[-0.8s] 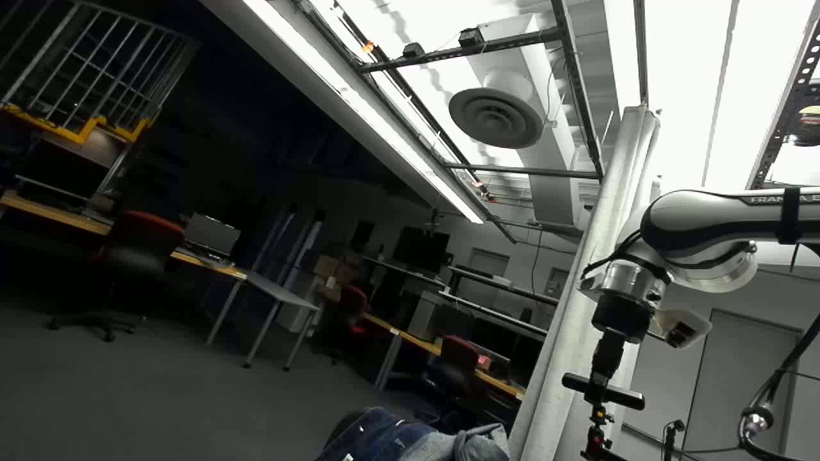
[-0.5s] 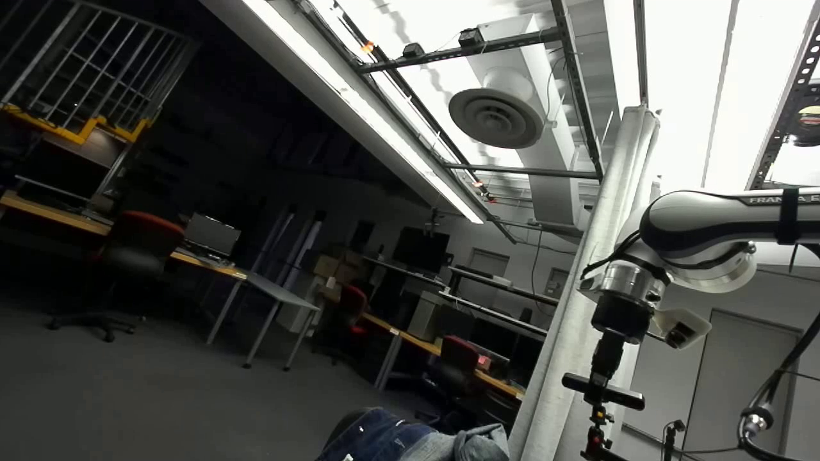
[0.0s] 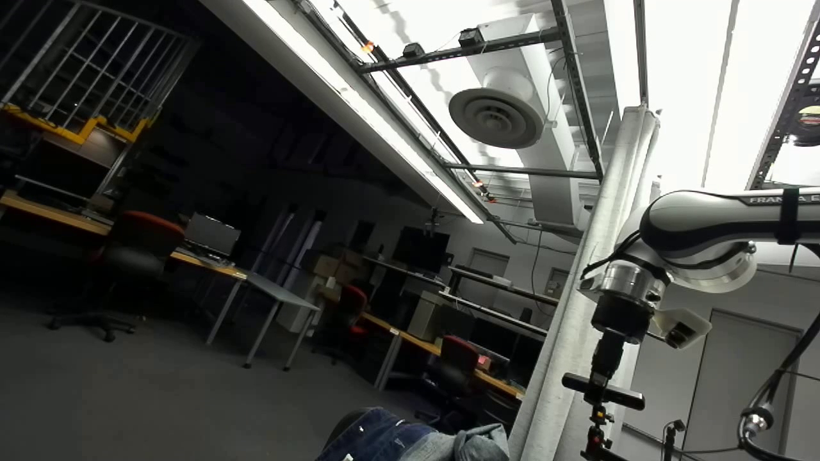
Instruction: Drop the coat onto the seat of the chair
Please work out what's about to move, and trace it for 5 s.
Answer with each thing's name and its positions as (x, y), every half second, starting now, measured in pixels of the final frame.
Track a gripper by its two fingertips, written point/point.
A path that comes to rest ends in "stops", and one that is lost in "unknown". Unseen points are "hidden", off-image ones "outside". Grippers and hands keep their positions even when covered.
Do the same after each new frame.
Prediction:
blue denim jacket: (413, 443) (413, 443) (413, 443) (413, 443) (413, 443) (413, 443) (413, 443) (413, 443) (413, 443) (416, 441) (433, 429)
gripper: (591, 403)/(592, 402) (591, 403)/(592, 402) (572, 404)/(564, 399) (569, 408)/(546, 394) (548, 407)/(518, 388) (525, 415)/(492, 397) (518, 441)/(483, 422) outside/(479, 445) outside/(483, 458) (490, 437)/(489, 436) (481, 363)/(480, 362)

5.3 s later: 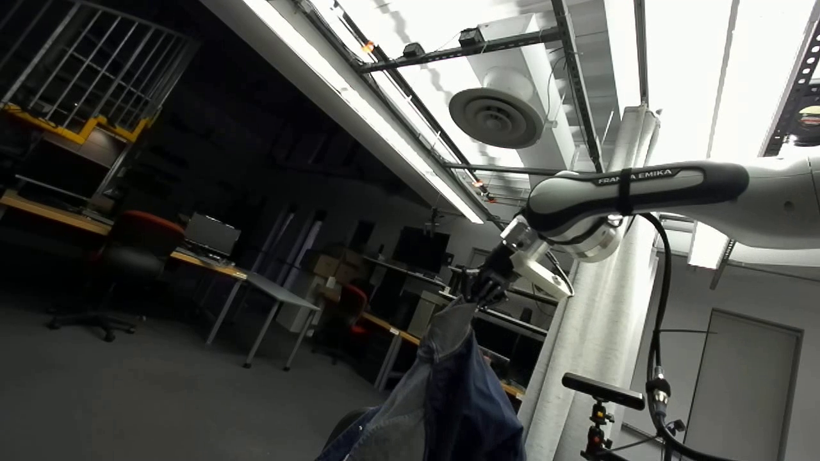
blue denim jacket: (436, 411) (400, 380) (369, 355) (334, 338) (319, 340) (331, 389) (336, 429) hidden hidden hidden hidden
gripper: (460, 316)/(459, 316) (434, 258)/(432, 257) (429, 196)/(428, 195) (424, 153)/(423, 152) (419, 164)/(418, 163) (423, 259)/(422, 258) (434, 319)/(424, 317) (463, 328)/(448, 323) (480, 340)/(465, 336) (489, 344)/(475, 340) (489, 345)/(475, 341)

